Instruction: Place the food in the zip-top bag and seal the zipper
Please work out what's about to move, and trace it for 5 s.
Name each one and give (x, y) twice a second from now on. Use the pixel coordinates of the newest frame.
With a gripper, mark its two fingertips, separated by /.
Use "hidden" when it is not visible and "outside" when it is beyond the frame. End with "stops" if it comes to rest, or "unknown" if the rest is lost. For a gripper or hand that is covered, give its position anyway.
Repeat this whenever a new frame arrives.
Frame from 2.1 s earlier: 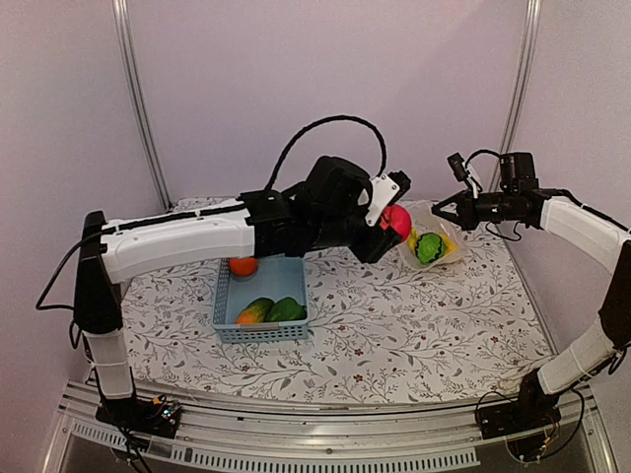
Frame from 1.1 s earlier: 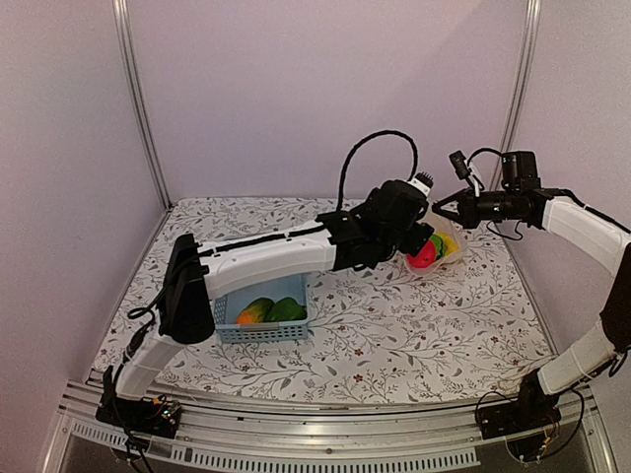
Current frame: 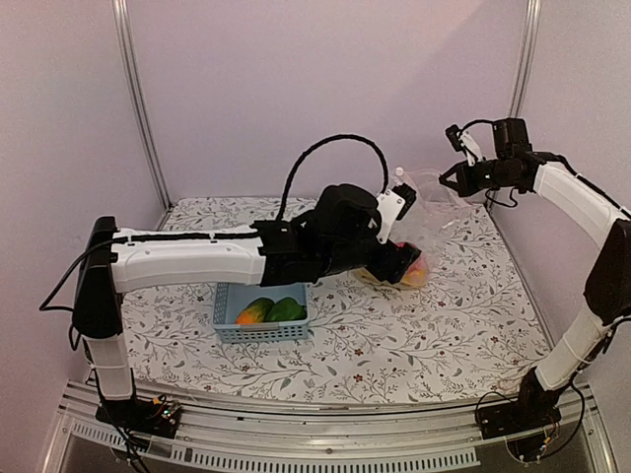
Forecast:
red apple: (407, 257) (413, 254) (444, 256) stops
orange: hidden hidden (243, 263) (243, 263) (243, 263) (243, 263) (243, 263) (243, 262) (269, 237) (320, 220) (396, 203)
clear zip-top bag: (417, 233) (428, 223) (447, 234) stops
small green watermelon: hidden (401, 240) (447, 235) (448, 235) (447, 236) stops
yellow lemon: (415, 276) (427, 271) (470, 262) stops
yellow banana: (385, 275) (406, 266) (451, 241) stops
robot's left gripper: (389, 231)/(418, 253) (380, 233)/(409, 253) (310, 229)/(342, 246) (243, 249)/(272, 262) (237, 244)/(265, 260) (228, 247)/(253, 261) (233, 254)/(257, 267) (235, 254)/(257, 267) (257, 226)/(281, 237) (303, 215)/(326, 224) (399, 190)/(419, 203)
robot's right gripper: (441, 180)/(441, 180) (452, 166)/(452, 166) (455, 186)/(455, 186) (447, 198)/(447, 198) (446, 201)/(446, 201) (447, 201)/(447, 201) (446, 203)/(446, 203) (447, 201)/(447, 201) (446, 201)/(446, 201) (446, 202)/(446, 202) (439, 194)/(439, 194)

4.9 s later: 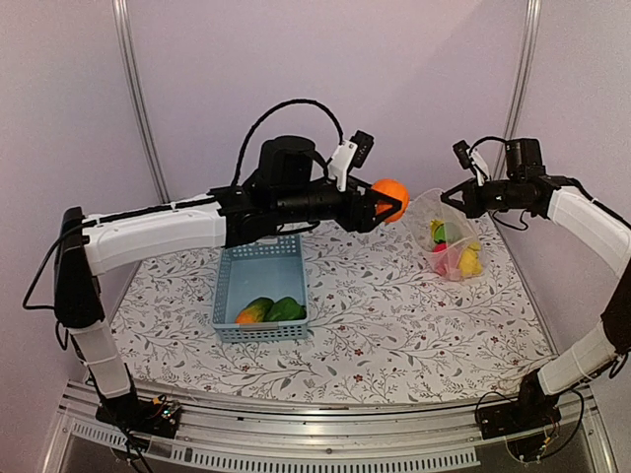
red apple: (444, 258) (436, 263) (431, 269) (429, 271) (430, 275) (430, 276) (436, 273) (461, 250) (446, 261) (441, 267) (441, 267)
orange: (388, 200) (419, 210) (422, 240) (419, 245) (419, 259) hidden hidden (439, 236) (426, 244) stops
clear zip-top bag: (446, 236) (442, 242) (439, 245) (439, 246) (441, 246) (442, 248) (443, 244) (459, 213) (443, 232) (438, 239) (438, 239)
small green watermelon: (446, 236) (436, 240) (435, 245) (435, 247) hidden (435, 253) (437, 252) (454, 235) (445, 237) stops
yellow lemon: (469, 262) (462, 270) (455, 279) (454, 281) (456, 282) (456, 285) (459, 284) (483, 258) (469, 265) (464, 270) (464, 270)
yellow banana: (452, 238) (449, 247) (446, 255) (446, 258) (446, 262) hidden hidden hidden (456, 245) stops
robot's left gripper: (378, 194)/(399, 206) (414, 204)/(437, 219) (402, 197)/(435, 225) (416, 204)/(427, 242) (424, 254)/(426, 278) (432, 243)/(432, 246) (435, 227)/(438, 236) (377, 198)/(402, 234) (292, 262)/(318, 285) (260, 289)/(284, 305) (247, 301)/(268, 313)
robot's right gripper: (442, 198)/(442, 198) (438, 199)/(438, 199) (440, 192)/(440, 192) (442, 192)/(442, 192) (445, 197)/(445, 197) (446, 207)/(452, 203) (463, 204)/(463, 204) (476, 159)/(476, 159) (450, 196)/(450, 196) (440, 202)/(440, 202) (443, 203)/(443, 203)

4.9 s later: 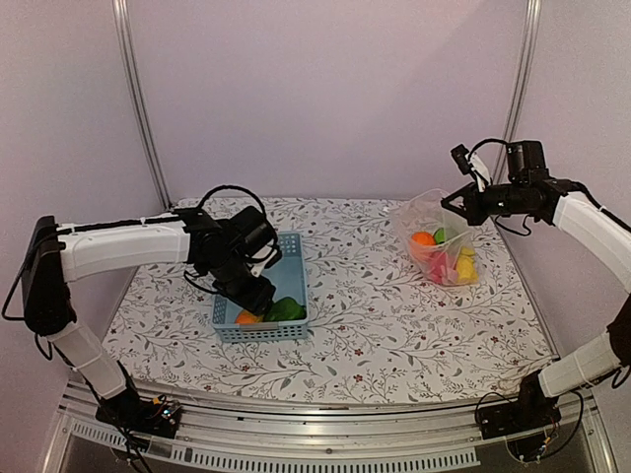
red apple: (441, 267) (440, 268) (440, 268) (438, 267) (428, 275) (411, 292) (411, 292) (411, 287) stops
orange: (422, 245) (421, 245) (421, 246) (419, 245) (406, 255) (385, 276) (382, 275) (383, 274) (386, 272) stops
green and orange mango: (255, 312) (255, 312) (255, 313) (282, 248) (342, 192) (431, 168) (407, 269) (410, 261) (422, 258) stops
clear zip-top bag: (438, 239) (438, 239) (438, 240) (436, 236) (426, 240) (409, 254) (409, 253) (411, 248) (414, 245) stops
small green watermelon: (445, 240) (445, 240) (444, 241) (442, 244) (428, 254) (404, 270) hidden (399, 264) stops
yellow lemon: (464, 270) (464, 270) (463, 271) (461, 273) (450, 283) (432, 296) (432, 294) (430, 288) stops
yellow banana: (455, 248) (455, 248) (455, 249) (451, 252) (431, 268) (399, 294) (398, 292) (398, 288) stops
robot's left gripper: (247, 299)/(268, 311) (241, 304)/(263, 318) (248, 313)/(265, 325) (249, 280)/(264, 292) (338, 191)/(355, 205) (417, 163)/(434, 182) (415, 181)/(442, 207) (393, 159)/(423, 193) (354, 245)/(371, 267) (387, 232)/(392, 239) (387, 227)/(387, 227)
robot's right gripper: (443, 203)/(443, 203) (442, 205)/(442, 205) (442, 206)/(442, 206) (443, 206)/(443, 206) (448, 185)/(448, 185) (425, 195)/(425, 195) (425, 194)/(425, 194) (427, 193)/(427, 193) (430, 193)/(430, 193) (432, 200)/(434, 199) (450, 213)/(451, 211)

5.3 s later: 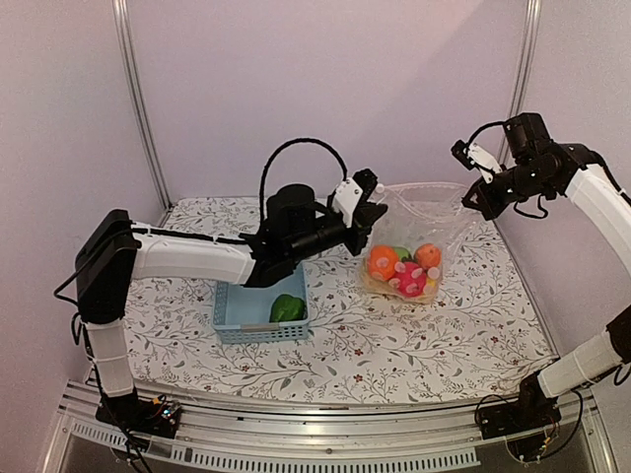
red apple: (408, 279) (402, 280) (403, 282) (424, 256) (444, 235) (438, 258) (428, 270) stops
orange: (383, 262) (376, 264) (377, 269) (399, 249) (421, 230) (416, 243) (409, 251) stops
green and orange mango: (427, 256) (420, 260) (418, 259) (434, 233) (453, 215) (459, 251) (450, 259) stops
green bell pepper: (288, 309) (288, 309) (288, 309) (288, 309) (288, 309) (288, 309) (288, 309) (288, 309) (285, 310) (276, 306) (277, 272)
clear zip-top bag: (415, 241) (411, 241) (411, 240) (426, 222) (440, 209) (436, 234) (425, 242) stops
small green watermelon: (399, 259) (392, 261) (390, 265) (410, 238) (433, 215) (441, 234) (431, 245) stops
yellow lemon: (427, 283) (419, 286) (418, 289) (438, 260) (459, 237) (462, 264) (457, 276) stops
yellow banana: (393, 283) (383, 286) (381, 290) hidden hidden hidden hidden hidden hidden hidden hidden
robot's left gripper: (384, 208)/(384, 208) (387, 207)/(387, 207) (388, 210)/(388, 210) (377, 199)/(386, 210) (341, 192)/(363, 209) (297, 248)/(320, 265) (268, 281)/(296, 299) (266, 291)/(298, 307) (271, 303)/(301, 318) (267, 299)/(289, 309) (255, 273)/(278, 283)
robot's right gripper: (465, 203)/(465, 203) (453, 207)/(460, 199) (436, 191)/(443, 183) (437, 177)/(437, 177) (448, 185)/(448, 185) (450, 197)/(450, 197) (435, 204)/(435, 204) stops

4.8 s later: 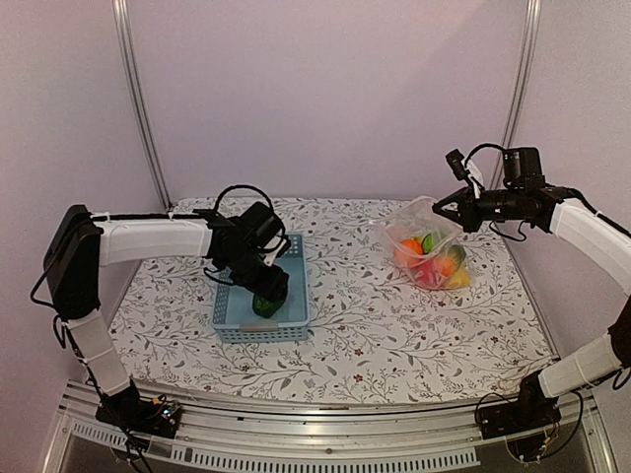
red apple: (428, 272) (427, 271) (421, 275) (409, 285) (401, 293) (404, 295) (405, 297) (408, 295) (412, 293) (408, 301) (406, 304)
orange: (408, 253) (408, 251) (400, 254) (385, 265) (375, 276) (376, 280) (376, 282) (378, 283) (380, 285) (376, 288) (377, 291)
green and orange mango: (449, 261) (449, 259) (442, 262) (430, 270) (424, 277) (425, 276) (425, 281) (428, 277) (432, 273) (429, 280) (430, 283)
green bell pepper: (269, 299) (291, 231) (341, 187) (389, 201) (398, 252) (398, 264) (398, 270) stops
clear zip-top bag: (423, 244) (423, 241) (418, 241) (410, 247) (405, 250) (406, 251) (408, 257) (411, 255) (413, 252) (408, 257) (409, 262)
small green watermelon: (430, 246) (431, 244) (425, 249) (415, 255) hidden hidden hidden hidden hidden hidden hidden
yellow lemon: (456, 278) (456, 277) (448, 283) (435, 294) (426, 301) (428, 300) (428, 301) (431, 298) (435, 295) (428, 308) (427, 312)
robot's left gripper: (260, 286)/(282, 296) (264, 234)/(288, 244) (336, 165)/(359, 180) (388, 187)/(408, 212) (392, 181)/(422, 216) (394, 198)/(410, 241) (389, 248)/(392, 284) (401, 262)/(401, 274) (402, 251)/(402, 251) (403, 235)/(403, 235) (401, 238)/(401, 238)
robot's right gripper: (434, 208)/(434, 208) (434, 208)/(434, 208) (430, 201)/(430, 201) (426, 200)/(426, 200) (425, 201)/(425, 201) (425, 202)/(425, 202) (425, 210)/(425, 210) (427, 218)/(427, 218) (432, 202)/(432, 202) (430, 209)/(434, 201) (451, 209)/(454, 193)

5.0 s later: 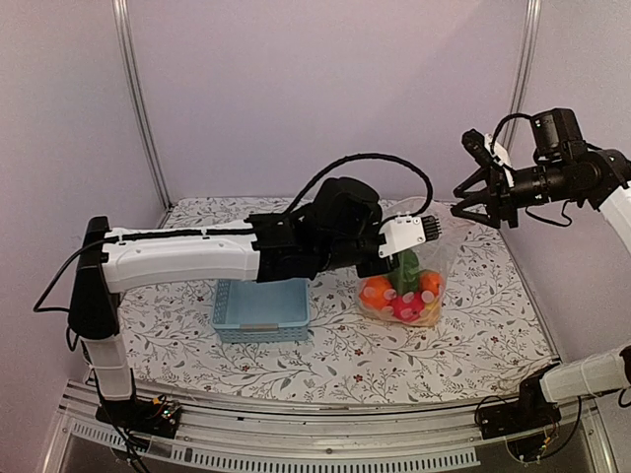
orange: (377, 292) (374, 289) (373, 290) (372, 291) (370, 289) (366, 288) (370, 288) (371, 288) (371, 288) (364, 284) (368, 296)
green and orange mango: (430, 283) (429, 282) (428, 284) (426, 285) (424, 283) (422, 288) (426, 288) (427, 288) (427, 288) (421, 282) (418, 277)
yellow lemon: (427, 312) (425, 312) (424, 314) (422, 314) (421, 314) (418, 318) (420, 319) (421, 320) (421, 320) (414, 314) (414, 312)
yellow banana: (392, 310) (389, 309) (388, 310) (388, 310) (386, 310) hidden hidden hidden hidden (376, 308) (372, 318)
robot's left gripper: (401, 238)/(401, 238) (400, 236)/(400, 236) (401, 237)/(401, 237) (398, 236)/(398, 236) (394, 232)/(394, 233) (368, 207)/(383, 236) (313, 206)/(335, 231) (350, 212)/(358, 225) (358, 221)/(358, 221) (357, 215)/(357, 215) (366, 225)/(367, 225)
robot's right gripper: (452, 212)/(455, 195) (444, 241)/(443, 221) (430, 246)/(429, 227) (425, 247)/(423, 223) (418, 238)/(417, 221) (419, 234)/(419, 234) (427, 238)/(427, 238) (428, 240)/(428, 240) (425, 244)/(425, 233) (397, 228)/(397, 217) (377, 222)/(378, 220)

